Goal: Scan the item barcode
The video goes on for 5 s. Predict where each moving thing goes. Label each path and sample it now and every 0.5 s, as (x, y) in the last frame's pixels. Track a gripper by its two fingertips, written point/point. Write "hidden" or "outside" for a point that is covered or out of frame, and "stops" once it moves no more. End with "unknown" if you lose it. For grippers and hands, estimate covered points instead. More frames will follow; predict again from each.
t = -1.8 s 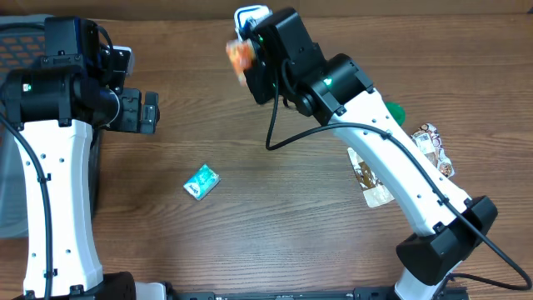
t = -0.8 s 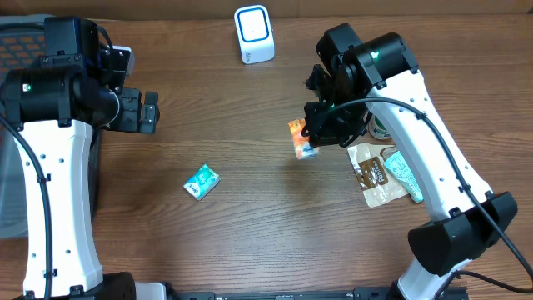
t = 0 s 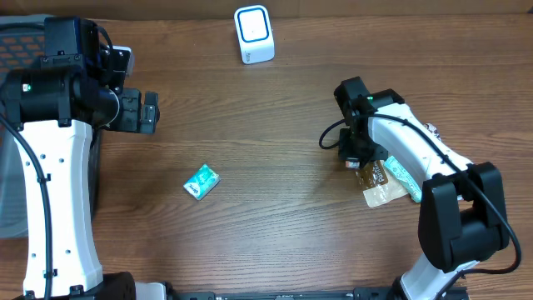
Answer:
teal tissue pack: (202, 182) (202, 182) (202, 182) (202, 182) (204, 183) (218, 183) (255, 171) (254, 170) (254, 170) (251, 173) (241, 151)
robot's right gripper: (360, 158)/(365, 158) (342, 140)/(365, 142) (252, 143)/(274, 144) (168, 154)/(195, 153) (168, 178)/(195, 177) (195, 186)/(223, 184) (233, 174)/(264, 158) (261, 160)/(283, 158) (261, 176)/(272, 176) (262, 178)/(262, 178) (248, 163)/(248, 163)

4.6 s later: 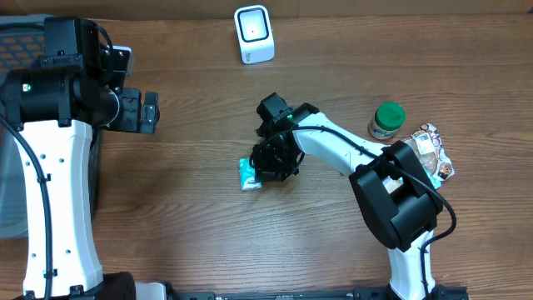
teal tissue pack: (251, 173) (239, 146) (244, 135) (259, 138) (269, 117) (266, 56) (262, 10) (254, 24) (249, 51) (246, 81) (326, 150)
robot's right gripper: (259, 180)/(259, 180) (250, 154)/(250, 154) (255, 144)/(255, 144) (268, 134)/(268, 134) (288, 138)/(288, 138) (279, 41)/(280, 41) (267, 20)/(267, 20) (263, 33)/(263, 33) (256, 36)/(256, 36) (256, 70)/(256, 70) (331, 146)/(332, 146)

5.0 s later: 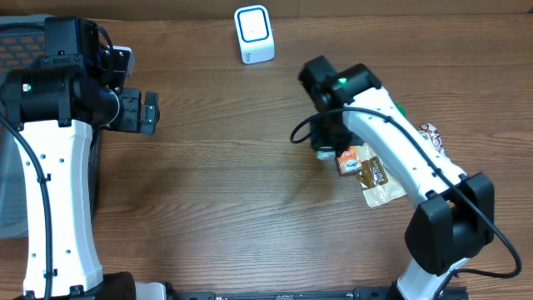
teal tissue pack: (326, 150) (360, 152) (357, 149) stops
robot's right gripper: (331, 146)/(332, 146) (368, 152)/(371, 152) (364, 157)/(377, 157) (354, 163)/(404, 163) (375, 177)/(426, 174) (402, 151)/(457, 148) (376, 158)/(421, 150) (365, 173)/(405, 165) stops

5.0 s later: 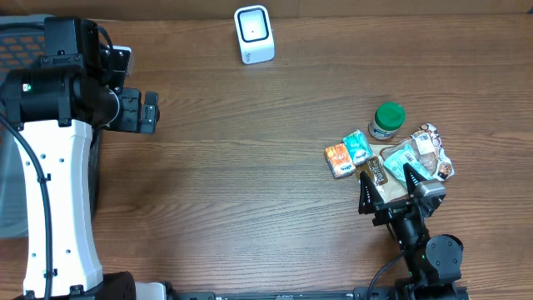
robot's left gripper: (98, 113)/(151, 116) (98, 113)/(150, 116) (75, 97)/(138, 100) (101, 121)/(160, 129) (142, 150)/(191, 161) (154, 165)/(199, 178) (157, 168)/(201, 182) stops

